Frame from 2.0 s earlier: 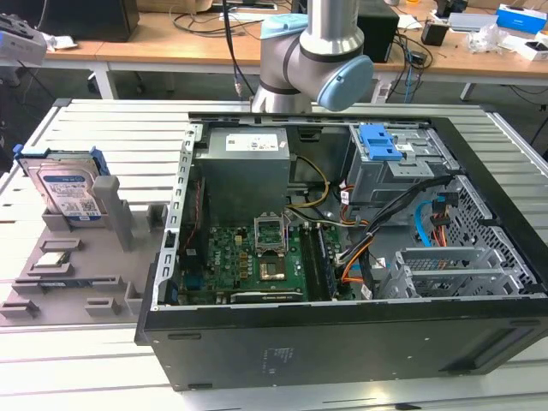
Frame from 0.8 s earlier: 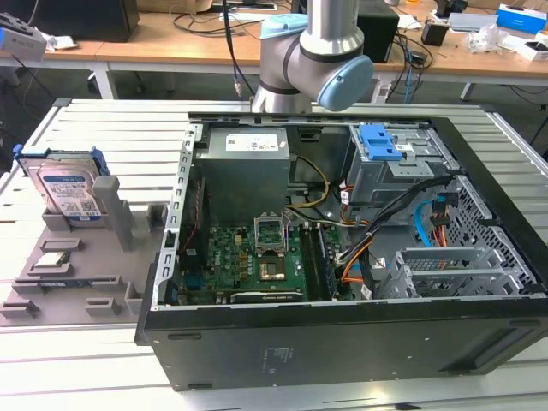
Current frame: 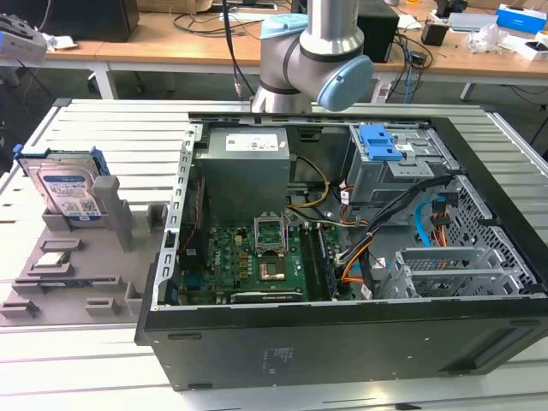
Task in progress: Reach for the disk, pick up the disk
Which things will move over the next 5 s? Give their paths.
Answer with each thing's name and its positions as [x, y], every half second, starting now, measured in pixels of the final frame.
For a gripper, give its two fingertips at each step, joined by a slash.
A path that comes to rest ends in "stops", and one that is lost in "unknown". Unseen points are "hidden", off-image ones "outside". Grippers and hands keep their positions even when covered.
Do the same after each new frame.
black two-finger gripper: [0, 178]/[6, 158] [0, 178]/[7, 158] [0, 177]/[8, 158] [0, 177]/[9, 157] [0, 177]/[12, 156] [0, 175]/[16, 154] [1, 172]/[20, 152] [9, 169]/[28, 147] [16, 167]/[34, 146] [24, 165]/[41, 145] [31, 162]/[48, 141]

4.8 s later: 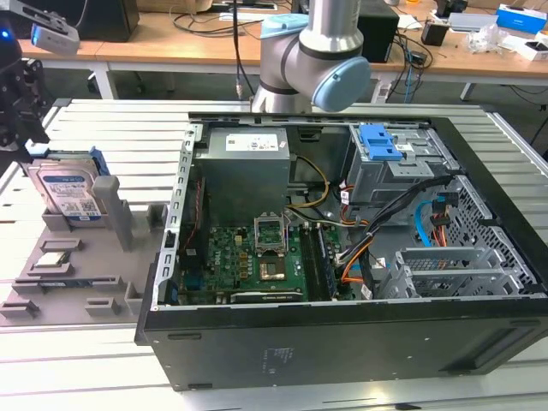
black two-finger gripper: [29, 163]/[46, 142] [34, 160]/[51, 140] [40, 164]/[56, 145] [47, 172]/[62, 153] [50, 178]/[64, 159] [53, 184]/[66, 165] [54, 185]/[66, 166] [55, 183]/[62, 171] stops

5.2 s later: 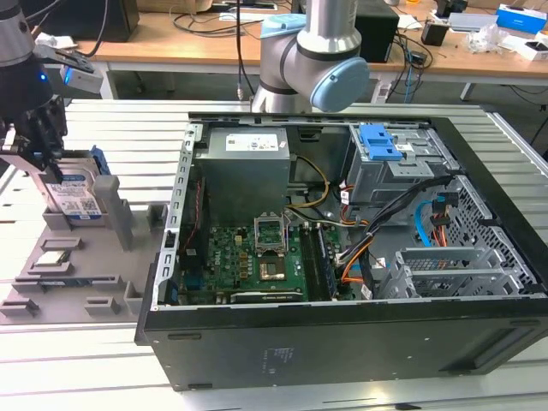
hard disk in blue caddy: [68, 186] [66, 180] [64, 175] [62, 170] [60, 165] [56, 157] [53, 148] [51, 141] [49, 136] [48, 132] [46, 128]
black two-finger gripper: [55, 183]/[62, 171] [52, 177]/[58, 165] [49, 171]/[56, 159] [46, 166]/[53, 154] [43, 160]/[50, 148] [38, 151]/[45, 139] [34, 141]/[41, 129] [30, 133]/[37, 121] [26, 127]/[34, 115] [23, 122]/[32, 110] [21, 117]/[30, 105]

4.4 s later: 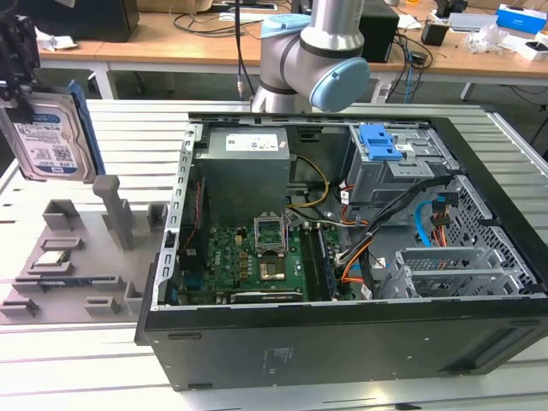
hard disk in blue caddy: [48, 133] [46, 128] [44, 124] [42, 120] [38, 112] [35, 104] [31, 96] [27, 87] [21, 73] [14, 57] [8, 45]
black two-finger gripper: [24, 123]/[33, 111] [22, 118]/[30, 106] [19, 114]/[28, 102] [17, 110]/[26, 98] [13, 100]/[21, 88] [8, 91]/[17, 79] [4, 81]/[12, 70] [0, 74]/[9, 63] outside outside outside

